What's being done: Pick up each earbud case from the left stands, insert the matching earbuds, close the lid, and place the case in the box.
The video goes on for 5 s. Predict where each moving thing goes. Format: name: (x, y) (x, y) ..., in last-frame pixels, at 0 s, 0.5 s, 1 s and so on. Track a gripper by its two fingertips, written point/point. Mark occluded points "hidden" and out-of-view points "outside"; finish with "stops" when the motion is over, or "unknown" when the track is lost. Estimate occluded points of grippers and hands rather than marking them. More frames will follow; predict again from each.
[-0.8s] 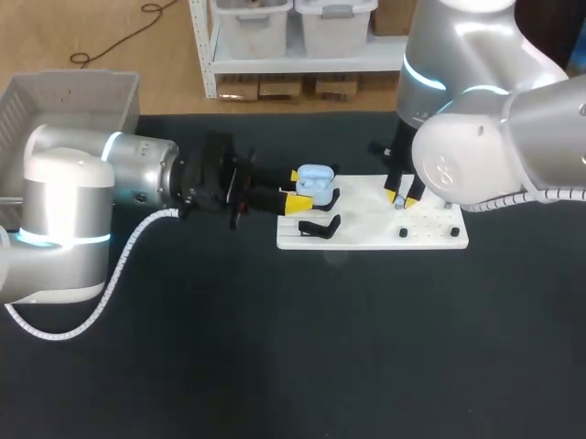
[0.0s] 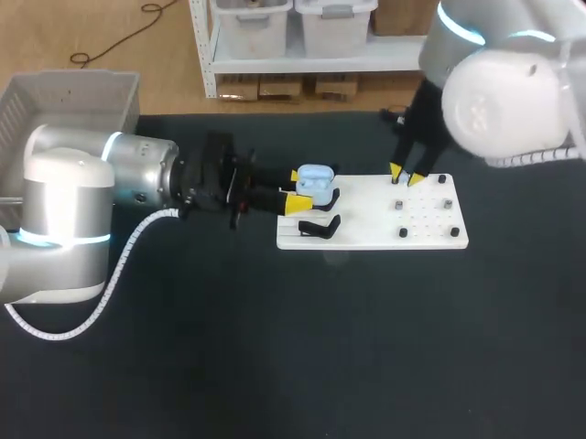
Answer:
light blue earbud: (404, 177) (381, 153) (351, 145) (332, 150) (322, 160) (312, 169) (305, 173) (308, 174) stops
robot's right gripper: (400, 180)/(409, 184) (378, 141)/(389, 144) (347, 148)/(358, 149) (324, 150)/(335, 150) (316, 164)/(327, 162) (305, 174)/(315, 170) (300, 177)/(310, 173) (302, 178)/(313, 175) stops

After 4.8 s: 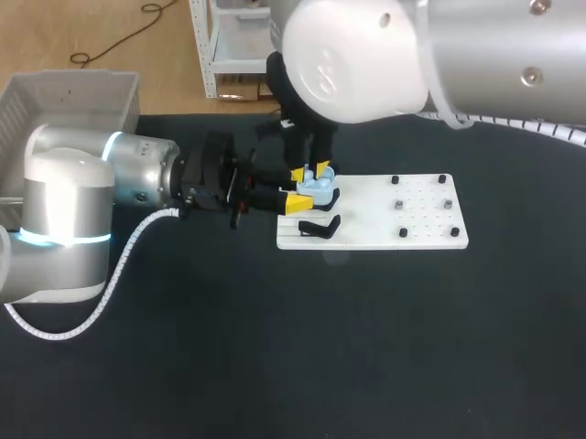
light blue earbud case: (315, 186) (315, 186) (315, 186) (315, 186) (315, 186) (314, 187) (301, 179) (235, 137) (170, 95) (103, 88) (36, 102)
robot's left gripper: (314, 188)/(312, 199) (314, 188)/(312, 199) (314, 188)/(312, 199) (314, 188)/(312, 199) (314, 188)/(312, 199) (314, 188)/(312, 199) (309, 178)/(308, 189) (279, 142)/(278, 153) (185, 87)/(188, 97) (66, 94)/(74, 100) (25, 108)/(36, 113)
robot's right gripper: (303, 179)/(313, 176) (288, 171)/(323, 163) (318, 140)/(376, 145) (320, 160)/(376, 165) (320, 168)/(377, 173) (321, 164)/(379, 169) (341, 135)/(400, 141) (369, 144)/(426, 150) stops

